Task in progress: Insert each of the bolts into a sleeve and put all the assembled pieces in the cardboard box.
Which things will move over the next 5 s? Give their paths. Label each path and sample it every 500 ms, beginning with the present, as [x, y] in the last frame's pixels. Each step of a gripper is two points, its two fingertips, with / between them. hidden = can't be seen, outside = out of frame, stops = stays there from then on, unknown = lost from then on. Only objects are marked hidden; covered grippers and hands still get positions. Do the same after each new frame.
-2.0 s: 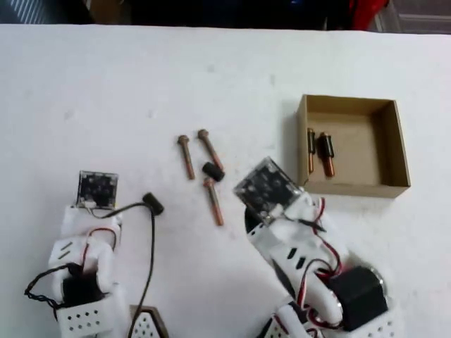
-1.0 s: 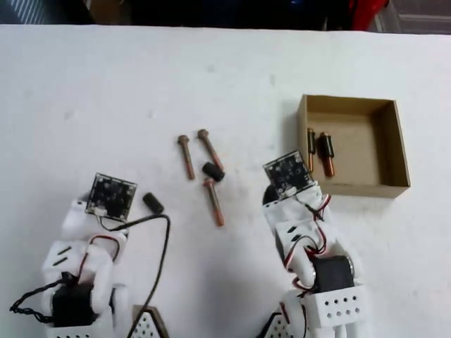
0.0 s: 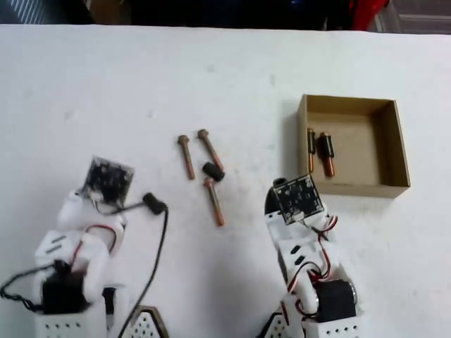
copper bolt: [214, 201] [214, 201] [214, 201] [214, 201] [214, 201] [214, 198] [214, 198] [214, 198] [212, 199] [202, 202] [189, 207]
black sleeve: [280, 188] [279, 191] [279, 192] [279, 192] [279, 192] [279, 192] [279, 192] [279, 192] [279, 192] [279, 192] [271, 191]
left gripper: [97, 185]/[104, 187] [130, 172]/[136, 174] [171, 175]/[180, 177] [188, 181]/[202, 182] [194, 184]/[213, 182] [195, 183]/[218, 179] [195, 183]/[225, 176] [198, 184]/[227, 178] [201, 185]/[216, 182] [197, 185]/[207, 185] [188, 187]/[198, 189]
right gripper: [271, 188]/[288, 184] [271, 190]/[287, 186] [271, 192]/[286, 187] [271, 192]/[286, 187] [271, 192]/[286, 187] [271, 192]/[286, 187] [271, 192]/[286, 187] [271, 192]/[286, 187] [271, 192]/[286, 187] [271, 192]/[286, 187] [262, 191]/[278, 185]

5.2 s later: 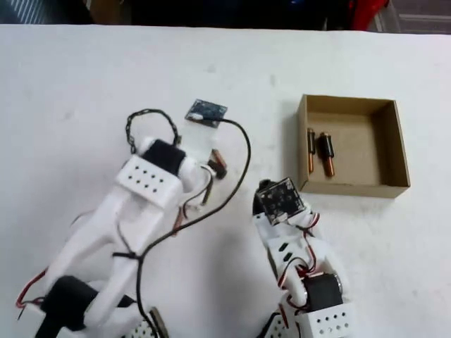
copper bolt: [183, 209] [160, 210] [146, 211] hidden hidden [202, 120] [209, 126] [212, 129] [214, 131] [216, 135] [217, 144]
black sleeve: [267, 190] [253, 181] [244, 175] [243, 173] [242, 170] [230, 170] [226, 170] [225, 172] [224, 173] stops
left gripper: [185, 188]/[195, 191] [162, 187]/[172, 190] [150, 182]/[161, 185] [155, 171]/[166, 175] [159, 161]/[171, 165] [190, 121]/[205, 125] [200, 119]/[218, 125] [204, 122]/[222, 128] [206, 124]/[224, 130] [207, 128]/[226, 133] [208, 137]/[226, 141]
right gripper: [257, 191]/[273, 184] [243, 180]/[259, 173] [234, 173]/[251, 166] [233, 171]/[250, 165] [233, 168]/[249, 163] [221, 169]/[236, 161] [217, 170]/[233, 162] [216, 172]/[232, 163] stops

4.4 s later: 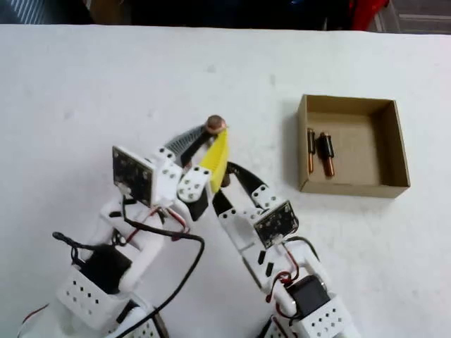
copper bolt: [216, 133] [217, 143] [218, 152] [219, 156] [220, 161] [227, 165] [234, 169] [240, 173] [256, 174] [287, 164] [318, 152]
black sleeve: [223, 175] [223, 175] [223, 175] [223, 175] [223, 175] [229, 174] [235, 173] [240, 175] [256, 177] [288, 169] [306, 159]
left gripper: [207, 126]/[225, 131] [208, 136]/[226, 139] [209, 145]/[226, 148] [210, 150]/[227, 152] [211, 154]/[228, 156] [194, 142]/[217, 145] [178, 131]/[206, 134] [160, 135]/[181, 137] [146, 160]/[152, 161] [137, 177]/[144, 178] [126, 183]/[133, 183]
right gripper: [214, 174]/[230, 165] [214, 174]/[230, 165] [214, 175]/[230, 165] [214, 175]/[230, 166] [214, 175]/[230, 166] [220, 172]/[236, 164] [225, 170]/[242, 162] [230, 171]/[248, 164] [246, 173]/[264, 167] [278, 163]/[296, 160] [309, 148]/[326, 145]

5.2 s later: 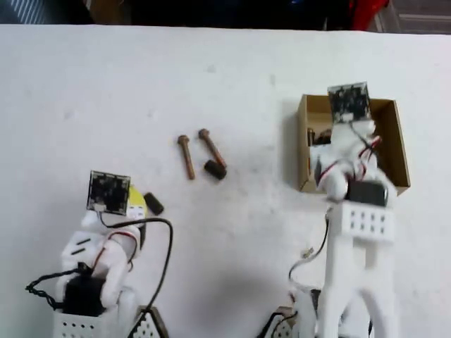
copper bolt: [330, 147] hidden [338, 155] hidden hidden hidden [338, 157] stops
left gripper: [125, 184]/[132, 184] [128, 188]/[134, 189] [129, 189]/[136, 191] [128, 189]/[134, 190] [123, 188]/[130, 189] [116, 187]/[123, 188] [106, 188]/[112, 188] [96, 190]/[103, 190] [86, 192]/[92, 191] [82, 193]/[88, 192] [82, 193]/[88, 192]
right gripper: [321, 144]/[338, 141] [339, 143]/[354, 141] [333, 147]/[348, 144] [325, 144]/[348, 138] [291, 136]/[313, 125] [249, 136]/[269, 120] [211, 165]/[230, 150] [205, 170]/[224, 156] [201, 171]/[219, 157] [200, 171]/[218, 157] [203, 174]/[220, 158]

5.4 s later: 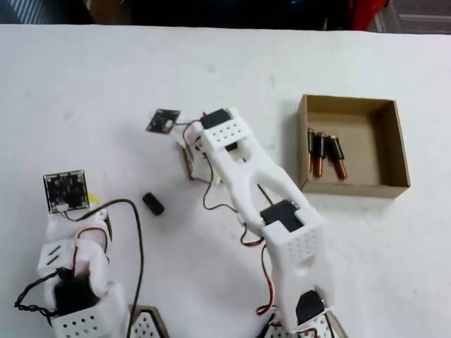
black sleeve: hidden hidden hidden hidden hidden hidden hidden [258, 186] [252, 180] [246, 174] [249, 173]
left gripper: [82, 193]/[88, 192] [82, 193]/[88, 192] [82, 193]/[88, 192] [82, 193]/[88, 192] [86, 191]/[92, 190] [99, 191]/[105, 190] [114, 191]/[120, 191] [125, 191]/[132, 191] [124, 191]/[131, 191] [123, 190]/[130, 190] [130, 181]/[141, 181]
right gripper: [206, 176]/[221, 159] [210, 175]/[218, 163] [211, 176]/[218, 164] [207, 154]/[217, 143] [228, 169]/[239, 158] [237, 177]/[251, 168] [245, 184]/[259, 175] [249, 189]/[265, 180] [242, 181]/[259, 173] [236, 173]/[253, 166] [239, 171]/[256, 165]

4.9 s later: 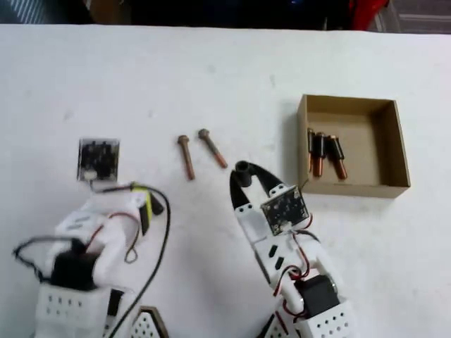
black sleeve: [244, 174] [259, 171] [265, 168] stops
left gripper: [128, 183]/[135, 183] [144, 170]/[162, 172] [164, 161]/[190, 162] [174, 158]/[205, 157] [177, 154]/[209, 152] [176, 144]/[208, 140] [173, 140]/[204, 135] [174, 146]/[201, 142] [173, 148]/[195, 144] [172, 148]/[189, 145] [171, 148]/[182, 146]
right gripper: [233, 172]/[250, 165] [249, 168]/[267, 164] [255, 165]/[273, 161] stops

